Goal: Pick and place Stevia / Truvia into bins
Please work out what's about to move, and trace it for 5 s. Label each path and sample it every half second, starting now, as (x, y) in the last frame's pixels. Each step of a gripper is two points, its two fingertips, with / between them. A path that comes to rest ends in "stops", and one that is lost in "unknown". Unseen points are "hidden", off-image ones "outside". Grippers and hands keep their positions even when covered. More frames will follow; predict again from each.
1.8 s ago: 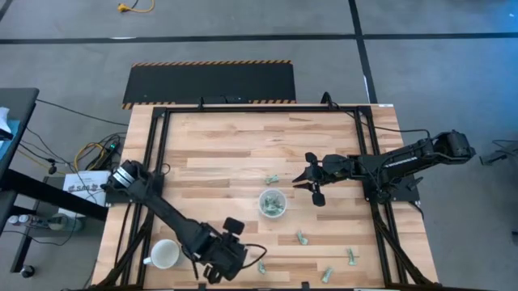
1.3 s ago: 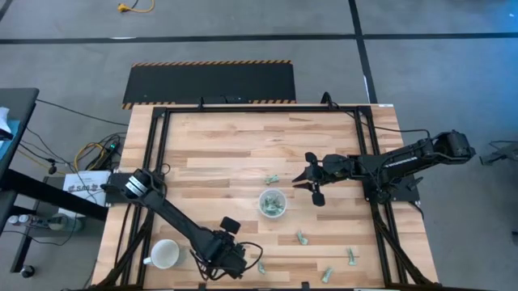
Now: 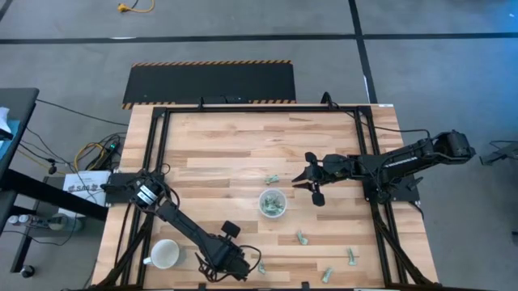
robot's left gripper: (220, 246)/(220, 247) (226, 228)/(226, 228) (265, 201)/(265, 201) (274, 202)/(274, 202) (275, 201)/(274, 203) (256, 194)/(255, 197) (252, 188)/(252, 192) (258, 206)/(257, 210) (241, 192)/(241, 195) (238, 185)/(238, 189) (241, 171)/(241, 175)
robot's right gripper: (292, 186)/(292, 182) (292, 186)/(292, 182) (293, 186)/(292, 182) (292, 186)/(292, 182) (292, 186)/(292, 182) (291, 185)/(290, 182) (292, 208)/(291, 204) (299, 224)/(298, 221) (301, 218)/(301, 215) (317, 226)/(318, 223) (345, 246)/(348, 244)

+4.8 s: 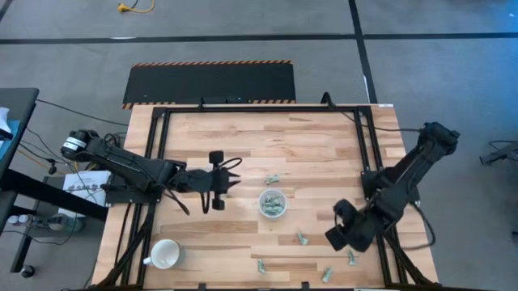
robot's right gripper: (335, 236)/(338, 234) (352, 251)/(355, 249) (352, 251)/(355, 247) (351, 261)/(359, 254) (348, 259)/(355, 254) (350, 257)/(356, 253) (352, 255)/(352, 254) (325, 244)/(325, 244) (283, 206)/(283, 206) (277, 203)/(277, 201) (281, 208)/(283, 202)

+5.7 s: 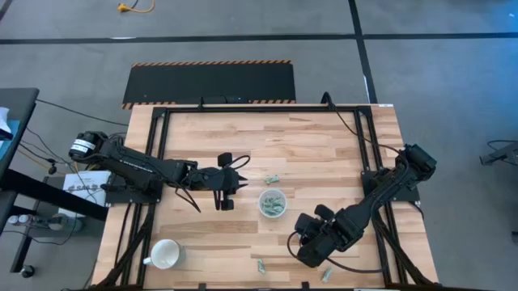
robot's right gripper: (303, 239)/(305, 233) (304, 243)/(306, 238) (300, 244)/(303, 239) (300, 242)/(302, 239) (299, 239)/(299, 239) (283, 213)/(283, 213) (280, 204)/(280, 203) (304, 220)/(304, 215) (330, 262)/(330, 257) (326, 275)/(325, 267) (333, 282)/(330, 266)

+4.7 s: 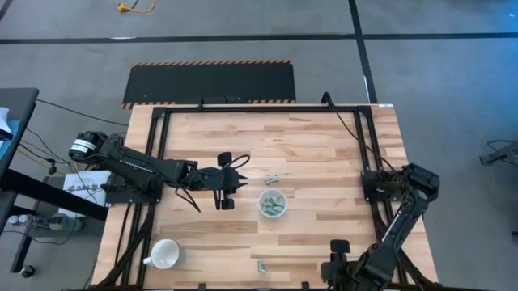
robot's left gripper: (248, 179)/(248, 182) (248, 179)/(248, 182) (248, 179)/(248, 182) (248, 179)/(248, 182) (248, 179)/(248, 182) (248, 179)/(248, 182) (247, 179)/(248, 182) (248, 179)/(248, 182) (248, 182)/(249, 185) (247, 230)/(245, 233) (257, 253)/(255, 256)
robot's right gripper: (329, 279)/(328, 266) (333, 279)/(330, 264) (332, 275)/(330, 264) (330, 271)/(329, 268) (322, 267)/(322, 267) (294, 232)/(294, 232) (282, 208)/(282, 208) (283, 207)/(283, 203) (300, 212)/(301, 208) (325, 227)/(326, 224) (320, 227)/(321, 224)

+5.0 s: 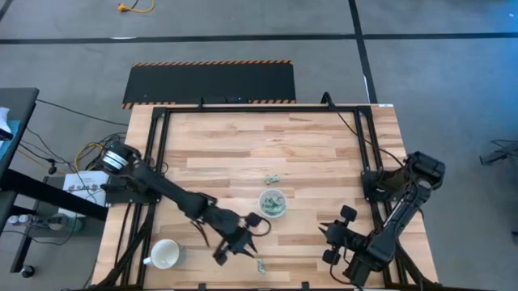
green sweetener packet: (261, 266) (261, 266) (261, 266) (262, 265) (262, 265) (263, 264) hidden hidden hidden (274, 202) (274, 203)
robot's left gripper: (257, 253)/(255, 256) (263, 262)/(260, 265) (266, 259)/(257, 266) (263, 263)/(253, 270) (265, 261)/(258, 266) (260, 258)/(259, 258) (257, 222)/(257, 223) (267, 197)/(267, 197) (267, 199)/(266, 202) (265, 193)/(263, 200) (251, 175)/(249, 182)

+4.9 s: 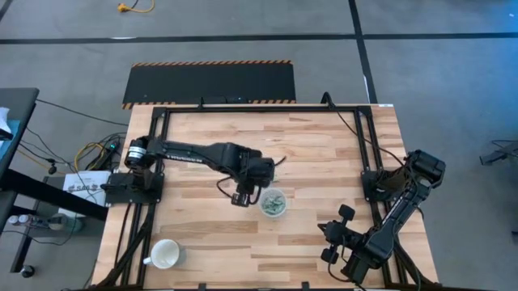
robot's left gripper: (255, 181)/(253, 188) (251, 170)/(250, 177) (269, 168)/(269, 176) (272, 168)/(271, 175) (268, 169)/(267, 177) (250, 176)/(250, 184) (249, 185)/(248, 192) (249, 189)/(248, 196) (246, 203)/(245, 211) (246, 222)/(243, 230) (253, 248)/(251, 256)
robot's right gripper: (318, 225)/(319, 225) (311, 261)/(311, 261) (299, 255)/(299, 255) (294, 254)/(294, 254) stops

